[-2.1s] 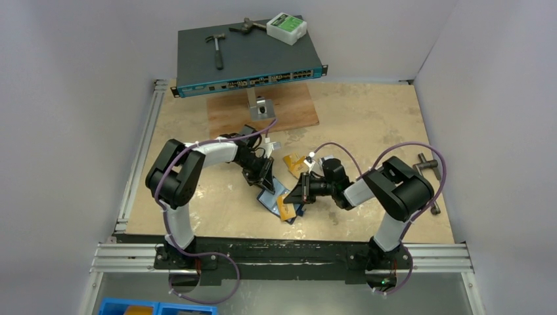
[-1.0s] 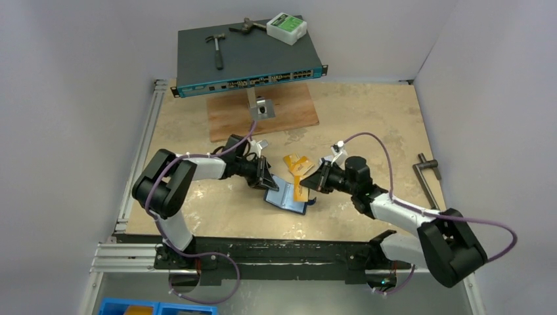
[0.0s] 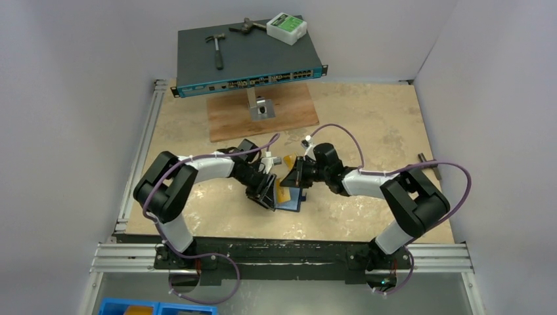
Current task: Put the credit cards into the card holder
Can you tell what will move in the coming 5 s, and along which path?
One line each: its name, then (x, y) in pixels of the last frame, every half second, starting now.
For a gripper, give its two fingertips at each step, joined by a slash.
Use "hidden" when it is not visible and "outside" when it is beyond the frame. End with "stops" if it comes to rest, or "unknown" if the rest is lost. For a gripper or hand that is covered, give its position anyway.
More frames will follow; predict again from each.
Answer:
robot's left gripper: (269, 207)/(275, 209) (261, 193)/(270, 199) (252, 174)/(256, 190) (261, 182)/(254, 200) (267, 193)/(254, 208) (268, 196)/(260, 203) (270, 203)/(258, 211) (263, 190)/(254, 199) (264, 191)/(259, 197) (265, 195)/(260, 199) (264, 196)/(260, 199)

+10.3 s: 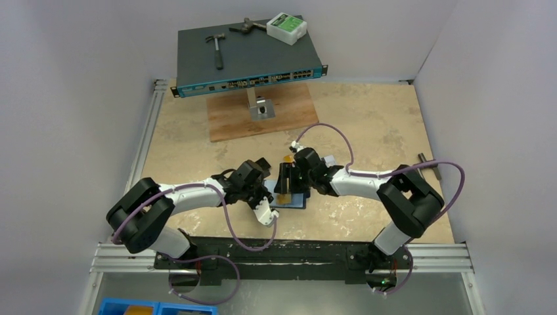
robot's left gripper: (266, 190)/(264, 193) (267, 191)/(265, 194) (267, 191)/(265, 194) (267, 190)/(265, 193) (266, 190)/(264, 193) (264, 191)/(262, 194) (262, 189)/(258, 196) (232, 152)/(235, 177) (188, 143)/(208, 167) (200, 152)/(218, 175) (210, 150)/(227, 174)
robot's right gripper: (276, 190)/(289, 190) (281, 191)/(295, 190) (281, 192)/(293, 191) (277, 197)/(288, 196) (270, 197)/(281, 195) (268, 196)/(279, 195) (280, 189)/(293, 189) (308, 162)/(322, 165) (330, 154)/(352, 162) (332, 171)/(352, 179) (330, 165)/(346, 171)

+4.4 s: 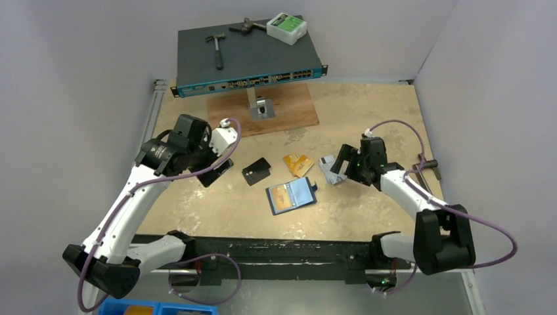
silver credit card: (331, 170) (331, 170) (331, 170) (331, 172) (331, 173) (331, 169) (312, 157) (291, 156) (274, 158) (269, 154) (268, 152)
robot's left gripper: (197, 153)/(216, 176) (209, 151)/(226, 174) (214, 151)/(230, 173) (215, 155)/(230, 176) (215, 154)/(230, 176) (214, 154)/(229, 176) (228, 159)/(245, 178) (257, 154)/(264, 162) (260, 159)/(264, 166) (259, 158)/(263, 163) (257, 155)/(261, 160)
robot's right gripper: (332, 170)/(353, 178) (330, 165)/(346, 172) (334, 171)/(344, 176) (337, 178)/(344, 182) (339, 183)/(342, 185) (336, 174)/(337, 174) (323, 161)/(323, 161) (293, 165)/(294, 165) (284, 164)/(284, 164) (277, 161)/(277, 161) (280, 158)/(280, 157)

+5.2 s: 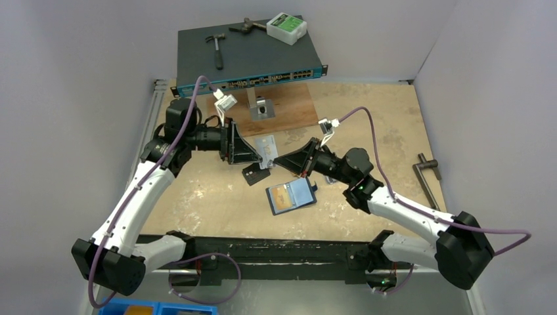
silver credit card: (266, 151) (262, 150) (262, 151) (275, 156) (299, 180) (313, 183) (315, 180) (314, 179) (314, 181) stops
robot's left gripper: (258, 153)/(262, 158) (258, 151)/(258, 152) (258, 153)/(258, 153) (258, 158)/(259, 159) (263, 178)/(270, 185) (268, 184)/(274, 190) (270, 188)/(276, 193) stops
robot's right gripper: (275, 159)/(275, 159) (269, 158)/(269, 158) (261, 155)/(261, 154) (267, 160)/(267, 160) (296, 182)/(296, 182) (313, 186)/(314, 186) stops

